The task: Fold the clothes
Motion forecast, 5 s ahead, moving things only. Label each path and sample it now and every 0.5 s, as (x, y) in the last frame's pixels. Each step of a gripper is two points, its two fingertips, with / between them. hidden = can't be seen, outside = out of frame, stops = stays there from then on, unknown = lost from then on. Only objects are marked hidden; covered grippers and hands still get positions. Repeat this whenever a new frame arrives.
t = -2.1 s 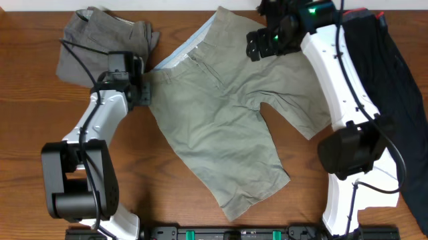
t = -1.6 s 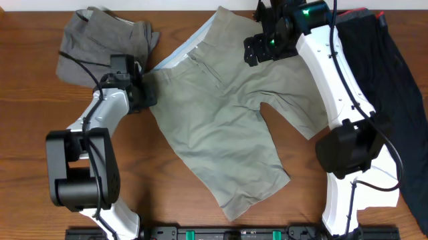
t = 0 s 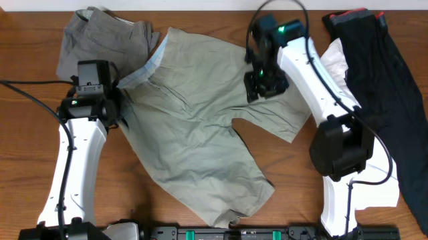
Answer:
olive green shorts: (205, 118) (204, 117) (205, 115) (217, 103) stops
robot's left gripper: (112, 109)/(113, 108) (113, 112)/(114, 112) (124, 112)/(125, 111) (136, 96)/(137, 95) (143, 96)/(143, 95) (141, 95)/(142, 94) (140, 95)/(140, 94) (136, 95)/(137, 94) (134, 95)/(135, 94) stops
robot's right gripper: (249, 102)/(264, 99) (253, 118)/(259, 117) (260, 88)/(265, 88) (257, 63)/(263, 63) (273, 69)/(281, 69) (274, 64)/(283, 64) (279, 82)/(284, 82) (285, 105)/(292, 105) (287, 95)/(298, 94) (269, 117)/(280, 114) (260, 151)/(270, 148)

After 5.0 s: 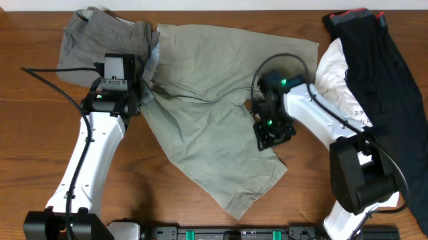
olive green shorts: (217, 104) (217, 104) (223, 103) (229, 107) (229, 108) (229, 108) (229, 108) (229, 108) (228, 106) (226, 99) (226, 98)
robot's left gripper: (134, 91)/(135, 91) (134, 91)/(135, 91) (134, 112)/(134, 111) (142, 131)/(143, 131) (144, 126)/(144, 126) (143, 124)/(143, 123) (143, 121)/(143, 121) (143, 121)/(143, 121) (143, 121)/(143, 121) (141, 128)/(142, 127) (132, 130)/(132, 130)
robot's right gripper: (260, 149)/(270, 146) (266, 155)/(266, 155) (280, 143)/(280, 143) (296, 115)/(296, 115) (289, 110)/(298, 110) (268, 150)/(280, 148) (260, 206)/(282, 204) (259, 207)/(277, 207) (265, 208)/(265, 208) (291, 168)/(291, 168) (315, 132)/(315, 132)

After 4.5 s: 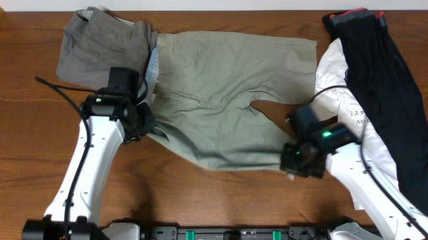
olive green shorts: (226, 99) (226, 98) (225, 97) (223, 102) (227, 99) (229, 95) (230, 92) stops
robot's left gripper: (141, 128)/(142, 127) (132, 130)/(132, 130) (126, 140)/(126, 140) (123, 132)/(123, 131) (135, 87)/(136, 87) (153, 60)/(154, 60) (159, 51)/(159, 51) (140, 59)/(169, 50) (133, 76)/(164, 68) (132, 92)/(163, 84) (134, 96)/(165, 89)
robot's right gripper: (291, 168)/(291, 168) (315, 132)/(315, 132) (323, 134)/(323, 134) (324, 114)/(324, 114) (312, 85)/(312, 85) (311, 72)/(311, 72) (305, 73)/(305, 73) (293, 60)/(315, 60) (295, 58)/(295, 58) (292, 65)/(292, 65) (298, 54)/(298, 54)

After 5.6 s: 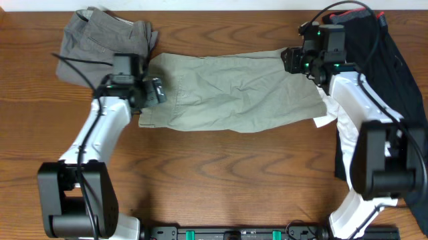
olive green shorts: (231, 91) (231, 91) (231, 91) (233, 96) (234, 102) (227, 107) (207, 108) (194, 105) (191, 103) (187, 101) (207, 97)
robot's left gripper: (129, 98)/(158, 91) (134, 98)/(158, 91) (138, 99)/(160, 92) (155, 88)/(165, 85) (163, 101)/(164, 100) (147, 109)/(148, 109) (126, 106)/(127, 106) (118, 88)/(119, 88) (117, 84)/(118, 84) (128, 83)/(129, 83) (170, 65)/(171, 65)
robot's right gripper: (282, 54)/(296, 53) (273, 68)/(284, 65) (272, 68)/(283, 66) (272, 67)/(283, 65) (273, 74)/(283, 72) (274, 78)/(274, 78) (271, 87)/(271, 87) (266, 96)/(266, 96) (265, 97)/(265, 97) stops

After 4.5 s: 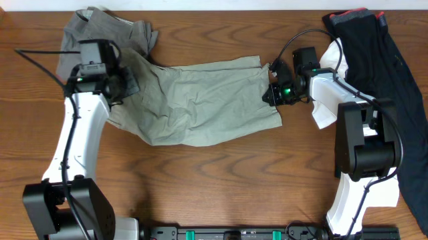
olive green shorts: (187, 101) (207, 97) (224, 93) (232, 90) (235, 89) (233, 90) (231, 92) (231, 93) (232, 93) (235, 92) (237, 92)
robot's left gripper: (128, 83)/(129, 83) (170, 65)/(171, 65) (219, 66)/(219, 66) (240, 70)/(240, 70) (248, 73)/(249, 73) (255, 76)/(263, 77) (224, 68)/(250, 71) (208, 66)/(235, 69) (172, 72)/(199, 70) (174, 72)/(200, 71) (186, 73)/(213, 76)
robot's right gripper: (263, 99)/(263, 99) (264, 99)/(264, 99) (264, 100)/(264, 100) (264, 100)/(264, 100) (264, 100)/(264, 100) (264, 100)/(264, 100) (265, 101)/(265, 101) (285, 74)/(293, 74) (270, 84)/(270, 84) (273, 87)/(273, 87) (270, 83)/(281, 83)

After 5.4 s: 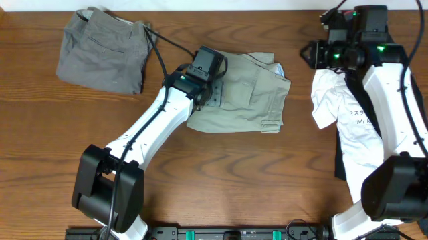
olive green shorts: (239, 92) (236, 93) (234, 93) (225, 92) (221, 91) (219, 90) (216, 88) (215, 88) (212, 87) (205, 86) (199, 85)
robot's left gripper: (199, 92)/(213, 94) (204, 107)/(209, 108) (192, 113)/(195, 113) (173, 90)/(176, 90) (184, 70)/(206, 77) (241, 90)/(259, 110) (246, 96)/(263, 118) (247, 96)/(264, 118) (245, 90)/(259, 107) (243, 96)/(243, 97) (231, 87)/(232, 88)
robot's right gripper: (302, 54)/(309, 53) (306, 59)/(306, 59) (307, 62)/(307, 62) (308, 63)/(308, 63) (302, 62)/(315, 62) (305, 61)/(322, 62) stops

